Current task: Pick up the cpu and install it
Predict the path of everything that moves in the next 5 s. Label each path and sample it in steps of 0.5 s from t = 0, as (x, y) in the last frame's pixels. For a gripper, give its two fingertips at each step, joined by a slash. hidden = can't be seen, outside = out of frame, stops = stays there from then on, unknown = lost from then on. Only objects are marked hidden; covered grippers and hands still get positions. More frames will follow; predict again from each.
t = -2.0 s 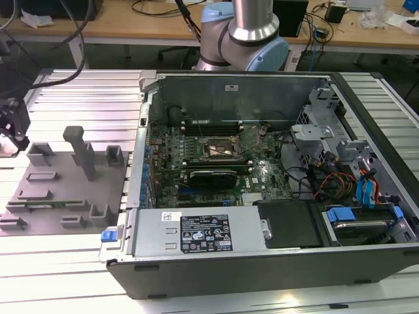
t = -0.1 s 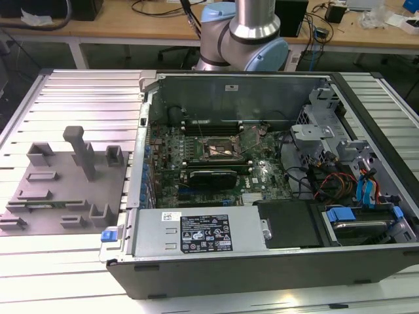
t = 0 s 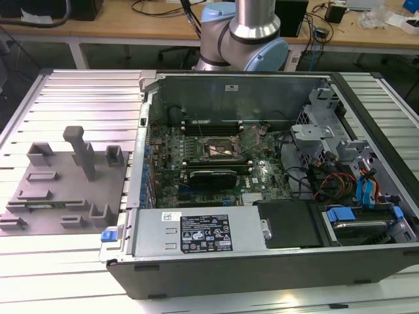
square silver CPU: hidden hidden hidden hidden hidden hidden hidden hidden hidden (8, 78) (21, 79)
gripper: (1, 110)/outside outside outside outside outside outside outside (7, 81)/outside (20, 82)/outside (32, 82)/outside (45, 82)/(13, 82)

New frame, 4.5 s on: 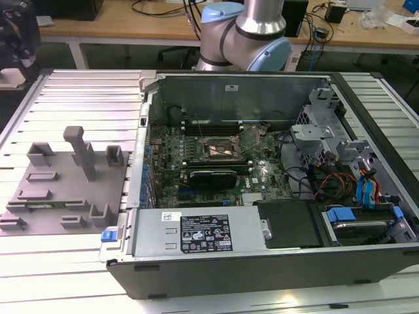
square silver CPU: (8, 78) (21, 79) (34, 79) (46, 79) (62, 79) (76, 79) (90, 79) (105, 79) (117, 79) (130, 79) (143, 79)
gripper: (32, 82)/outside (45, 82)/(13, 82) (59, 82)/(28, 82) (68, 82)/(37, 82) (82, 82)/(51, 82) (94, 82)/(63, 82) (109, 82)/(78, 82) (123, 82)/(92, 82) (134, 82)/(104, 82) (145, 82)/(115, 83) (159, 82)/(129, 83)

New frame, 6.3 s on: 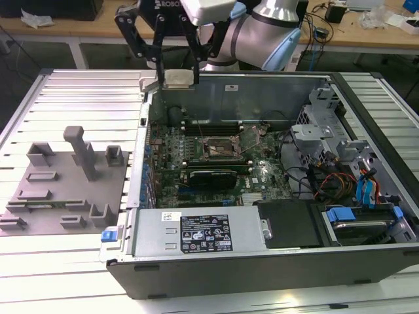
square silver CPU: (179, 79) (187, 79) (196, 80) (203, 81) (203, 85) (203, 92) (204, 98) (206, 103) (211, 107) (215, 112) (220, 119)
gripper: (192, 82)/(163, 83) (205, 83)/(175, 83) (216, 83)/(186, 83) (217, 83)/(188, 83) (217, 89)/(188, 89) (217, 95)/(189, 96) (217, 101)/(189, 101) (219, 106)/(192, 106) (224, 110)/(197, 111) (230, 115)/(203, 116) (233, 122)/(207, 122)

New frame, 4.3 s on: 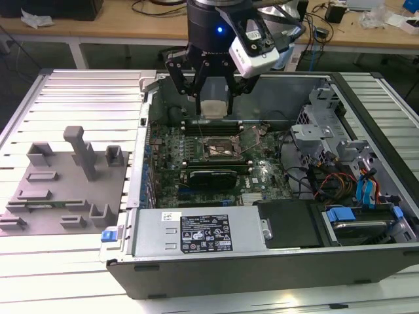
square silver CPU: (213, 109) (218, 116) (220, 122) (220, 126) (219, 129) (219, 132) (218, 133) (219, 133) (221, 133) stops
gripper: (227, 113)/(201, 114) (232, 120)/(207, 120) (233, 125)/(208, 125) (232, 128)/(208, 129) (231, 131)/(207, 131) (230, 135)/(206, 135) (229, 136)/(206, 137) (230, 136)/(208, 136) (231, 134)/(209, 135) stops

